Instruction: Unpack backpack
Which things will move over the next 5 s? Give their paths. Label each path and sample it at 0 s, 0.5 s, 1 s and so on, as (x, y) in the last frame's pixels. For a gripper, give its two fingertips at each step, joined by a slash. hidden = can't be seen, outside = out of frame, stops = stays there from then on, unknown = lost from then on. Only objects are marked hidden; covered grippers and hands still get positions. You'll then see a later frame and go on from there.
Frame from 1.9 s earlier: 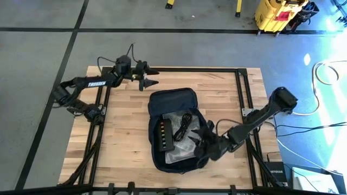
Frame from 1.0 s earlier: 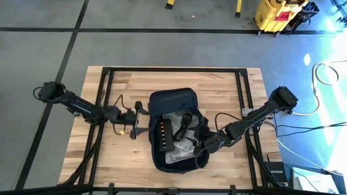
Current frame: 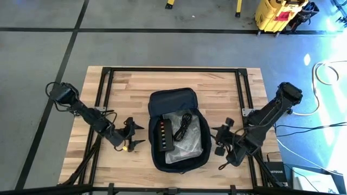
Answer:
dark blue backpack: (178, 131) (178, 131) (178, 130) (179, 129) (179, 129) (179, 129) (179, 129) (186, 130) (192, 131) stops
coiled black cable: (183, 127) (183, 127) (183, 127) (184, 126) (185, 126) (185, 126) (185, 126) (191, 128) (197, 130) stops
black box with colored buttons: (165, 135) (165, 135) (166, 134) (166, 132) (167, 131) (166, 131) (166, 131) (173, 132) (179, 134) stops
clear plastic bag: (182, 136) (182, 136) (182, 136) (183, 135) (182, 134) (182, 134) (182, 134) (189, 136) (195, 138) stops
robot's left gripper: (144, 129)/(145, 140) (149, 128)/(149, 138) (149, 126)/(149, 137) (151, 119)/(152, 130) (152, 119)/(152, 129) (151, 121)/(151, 132) (153, 123)/(152, 133) (161, 126)/(160, 137) (170, 127)/(169, 138) (168, 128)/(167, 139) (177, 125)/(177, 137)
robot's right gripper: (209, 134)/(211, 129) (214, 133)/(216, 130) (215, 136)/(216, 133) (205, 141)/(206, 138) (205, 144)/(205, 140) (207, 141)/(207, 137) (205, 143)/(206, 140) (204, 144)/(205, 140) (204, 145)/(205, 141) (203, 143)/(204, 139) (204, 137)/(205, 133)

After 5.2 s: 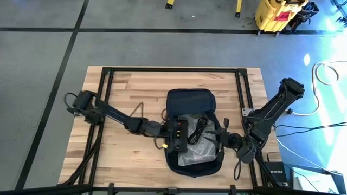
coiled black cable: (198, 131) (198, 131) (198, 131) (198, 131) (199, 131) (199, 131) (199, 129) (196, 131) (161, 117) (131, 100) (123, 97)
robot's left gripper: (187, 129)/(187, 141) (196, 123)/(201, 134) (196, 124)/(202, 133) (199, 127)/(205, 136) (198, 128)/(203, 135) (201, 133)/(201, 134) (203, 131)/(203, 132) (195, 133)/(195, 134) (164, 119)/(165, 119) (127, 96)/(128, 96) (126, 97)/(127, 97)
robot's right gripper: (204, 137)/(205, 133) (204, 137)/(205, 133) (204, 138)/(204, 134) (204, 138)/(204, 134) (204, 138)/(204, 134) (204, 138)/(204, 134) (203, 138)/(204, 134) (204, 136)/(205, 131) (204, 135)/(205, 131) (197, 130)/(199, 125) (190, 126)/(191, 122)

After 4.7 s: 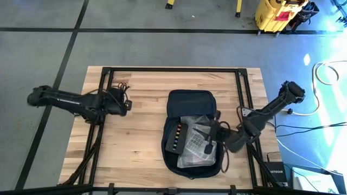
coiled black cable: (123, 95) (124, 99) (125, 101) stops
robot's left gripper: (123, 95)/(124, 96) (126, 97)/(126, 97) (126, 99)/(126, 99) (125, 101)/(126, 101) (125, 101)/(126, 101) (125, 101)/(126, 101) (125, 101)/(128, 101) (125, 100)/(129, 101) (123, 99)/(131, 101) (123, 99)/(131, 101) (120, 98)/(128, 100)

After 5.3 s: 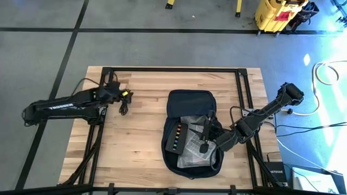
robot's left gripper: (125, 92)/(133, 94) (149, 106)/(149, 115) (169, 134)/(166, 145) (175, 137)/(172, 147) (168, 132)/(166, 140) (167, 133)/(164, 141) (169, 136)/(166, 144) (173, 137)/(171, 145) stops
robot's right gripper: (189, 128)/(190, 124) (189, 132)/(189, 128) (188, 138)/(189, 133) (187, 140)/(190, 135) (185, 141)/(188, 137) (188, 141)/(190, 137) (192, 145)/(193, 139) (191, 146)/(192, 141) (188, 146)/(189, 141) stops

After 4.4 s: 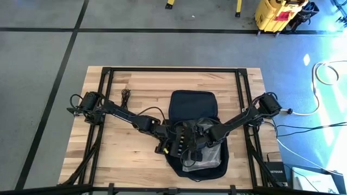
black box with colored buttons: (181, 141) (181, 141) (181, 141) (182, 141) (182, 140) (179, 139) (178, 138) (176, 136) (174, 135) (174, 136) (171, 136)
robot's left gripper: (174, 136)/(171, 144) (173, 135)/(171, 143) (174, 134)/(172, 143) (175, 136)/(173, 144) (174, 134)/(173, 143) (173, 133)/(171, 141) (169, 131)/(168, 140) (167, 130)/(165, 139) (165, 129)/(164, 138) (165, 129)/(164, 138) (162, 127)/(161, 136)
robot's right gripper: (188, 146)/(189, 141) (187, 146)/(188, 140) (189, 145)/(189, 140) (189, 146)/(190, 141) (189, 145)/(190, 140) (187, 144)/(188, 139) (184, 143)/(185, 137) (182, 141)/(183, 136) (181, 140)/(182, 134) (180, 141)/(181, 135) (178, 138)/(178, 132)

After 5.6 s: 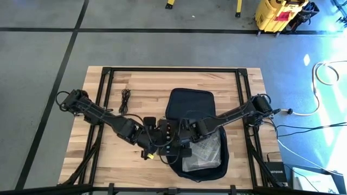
black box with colored buttons: (168, 138) (167, 141) (165, 143) (165, 145) (172, 144) (177, 143) (181, 143) stops
robot's left gripper: (160, 130)/(160, 140) (158, 134)/(158, 143) (158, 137)/(157, 146) (157, 139)/(157, 147) (164, 139)/(164, 148) (164, 139)/(164, 148) (168, 139)/(168, 148) (170, 137)/(169, 146) stops
robot's right gripper: (176, 141)/(176, 135) (174, 145)/(174, 139) (173, 147)/(173, 141) (172, 148)/(172, 142) (162, 151)/(162, 145) (167, 154)/(167, 148) (185, 151)/(184, 145) (198, 145)/(198, 139) (190, 144)/(190, 139) (193, 144)/(193, 138) (186, 147)/(186, 141)

